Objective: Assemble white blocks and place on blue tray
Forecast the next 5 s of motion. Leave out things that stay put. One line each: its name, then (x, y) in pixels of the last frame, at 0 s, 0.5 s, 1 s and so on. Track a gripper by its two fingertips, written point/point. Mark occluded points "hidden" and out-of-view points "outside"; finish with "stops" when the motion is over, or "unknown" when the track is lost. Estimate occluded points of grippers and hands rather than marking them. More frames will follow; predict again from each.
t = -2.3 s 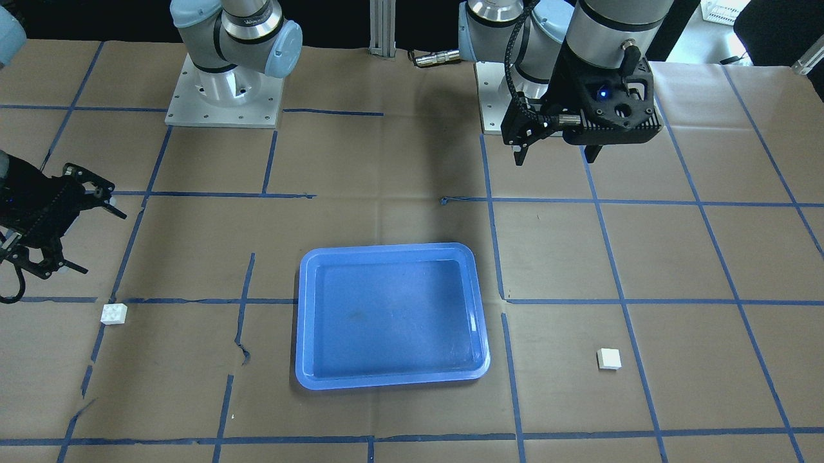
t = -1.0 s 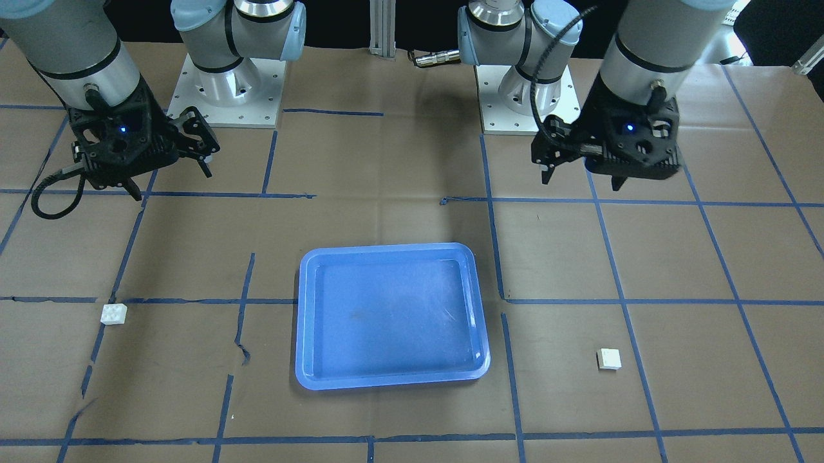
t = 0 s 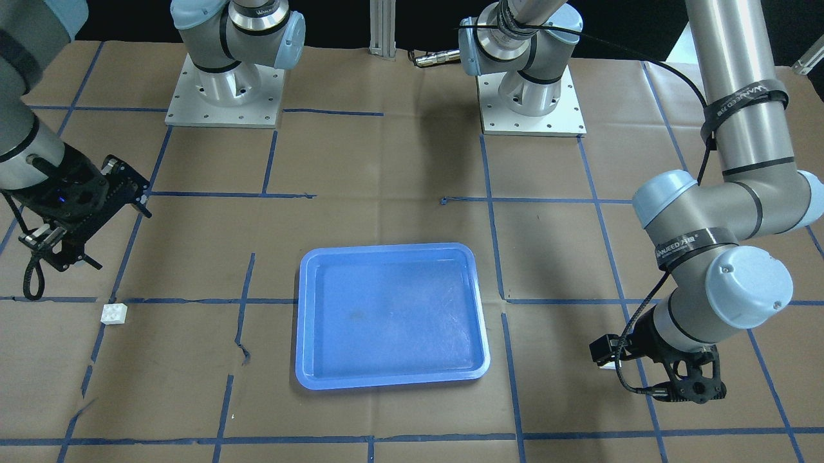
small white block: (113, 314) (113, 314) (113, 314) (113, 314) (111, 316) (109, 318) (113, 318) (119, 317) (135, 309) (169, 287) (176, 286)
small white block: (609, 359) (609, 359) (609, 359) (588, 355) (527, 345) (465, 334) (432, 321) (415, 308) (401, 300) (394, 306) (395, 306)
robot's left gripper: (651, 356)/(600, 359) (634, 357)/(587, 357) (638, 361)/(593, 360) (629, 364)/(598, 363) (609, 363)/(590, 361) (492, 343)/(474, 336) (422, 310)/(412, 296) (406, 303)/(401, 287) (392, 312)/(389, 296) stops
robot's right gripper: (150, 216)/(103, 261) (102, 261)/(71, 314) (97, 293)/(79, 343) (105, 299)/(90, 346) (110, 297)/(98, 340) (108, 310)/(103, 329) (96, 311)/(90, 329) (110, 308)/(102, 328) (146, 293)/(139, 312) (168, 279)/(161, 297) (169, 279)/(162, 297)

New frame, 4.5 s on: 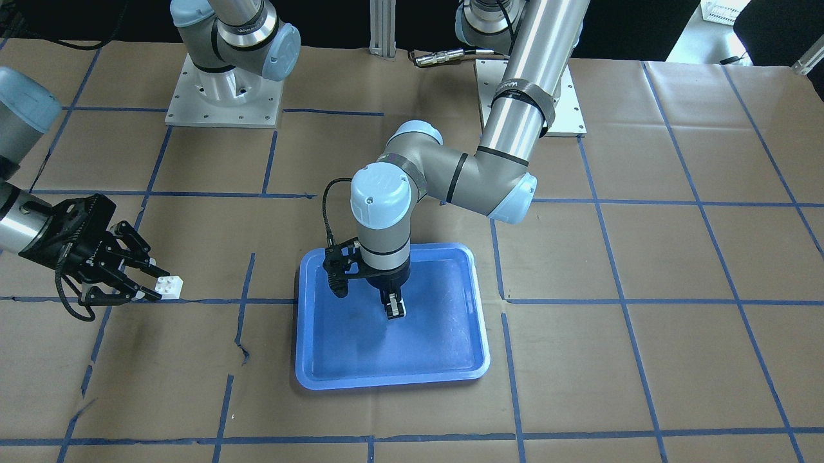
small white block: (169, 287) (176, 286) (183, 286) (229, 282) (297, 283) (346, 301) (370, 309) (376, 309) stops
robot's left gripper: (391, 316)/(388, 301) (394, 313)/(390, 297) (408, 310)/(396, 269) (477, 252)/(446, 209) (497, 199)/(456, 160) (530, 184)/(471, 168) (551, 186)/(489, 185) (558, 187)/(496, 188) (560, 186)/(498, 188) (564, 182)/(502, 184) (573, 181)/(512, 183)
robot's right gripper: (168, 279)/(161, 297) (169, 279)/(162, 297) (183, 278)/(177, 296) (225, 274)/(221, 292) (292, 275)/(290, 293) (345, 293)/(343, 311) (369, 301)/(368, 318) (369, 304)/(368, 320) (370, 303)/(369, 320) (377, 299)/(376, 316) (378, 298)/(376, 315)

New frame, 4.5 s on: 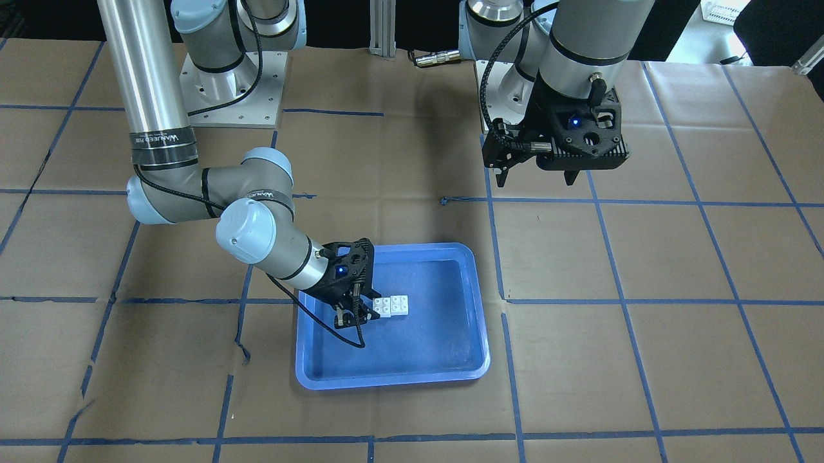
robot's right gripper: (377, 299)/(376, 316) (378, 298)/(376, 315) (377, 295)/(376, 311) (378, 295)/(377, 312) (379, 296)/(378, 313) (379, 296)/(378, 313) (380, 293)/(378, 317) (375, 288)/(370, 332) (350, 285)/(328, 329) (313, 252)/(275, 290) (262, 211)/(208, 234)

